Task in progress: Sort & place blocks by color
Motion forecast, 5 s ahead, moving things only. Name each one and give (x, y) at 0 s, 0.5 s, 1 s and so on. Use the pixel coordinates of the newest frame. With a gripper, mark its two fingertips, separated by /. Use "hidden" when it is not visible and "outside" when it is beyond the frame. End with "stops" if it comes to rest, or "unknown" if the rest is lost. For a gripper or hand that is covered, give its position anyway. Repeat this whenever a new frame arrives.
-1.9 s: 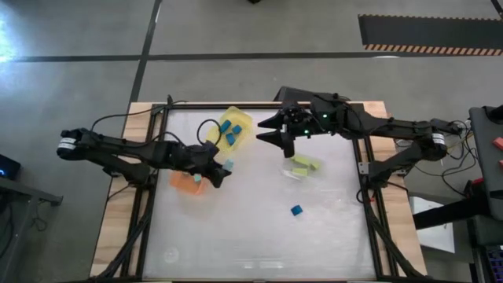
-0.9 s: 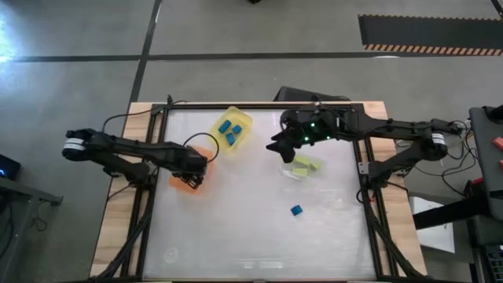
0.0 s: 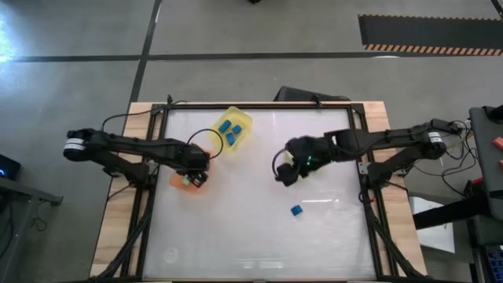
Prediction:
blue cube: (296, 210) (296, 210) hidden hidden hidden hidden (254, 154) (230, 118) (224, 123) (222, 130) (222, 134)
robot's left gripper: (188, 169)/(194, 174) (210, 156)/(215, 162) (210, 149)/(214, 156) (211, 148)/(216, 154) (214, 146)/(219, 152) (218, 144)/(223, 150) (227, 133)/(231, 139) (211, 114)/(216, 118) (204, 110)/(209, 113) stops
robot's right gripper: (276, 179)/(283, 174) (289, 207)/(298, 200) (303, 215)/(299, 204) (300, 217)/(296, 206) (297, 214)/(295, 207) (294, 207)/(292, 201) (250, 153)/(252, 148) (229, 116)/(232, 112) (223, 130)/(226, 126) (222, 135)/(225, 131) (222, 135)/(226, 130)

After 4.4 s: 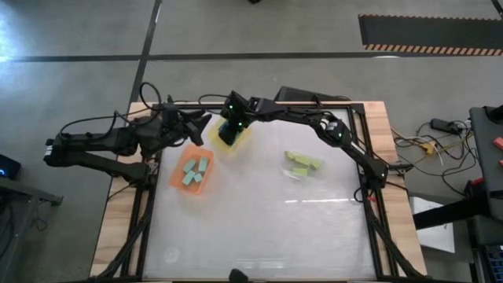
blue cube: (222, 129) (222, 133) (221, 137) stops
robot's left gripper: (206, 111)/(211, 114) (205, 110)/(211, 114) (205, 131)/(208, 137) (196, 144)/(196, 144) (190, 145)/(190, 145) (185, 145)/(185, 145) (187, 149)/(187, 149) (191, 152)/(191, 152) (191, 154)/(191, 154) (197, 159)/(197, 159) (200, 164)/(200, 164)
robot's right gripper: (222, 134)/(225, 131) (222, 136)/(227, 131) (218, 135)/(219, 127) (226, 144)/(226, 135) (253, 154)/(253, 145) (286, 146)/(286, 137) (306, 151)/(307, 142) (318, 152)/(319, 144) (323, 148)/(325, 140) (320, 146)/(322, 139) (319, 147)/(322, 140)

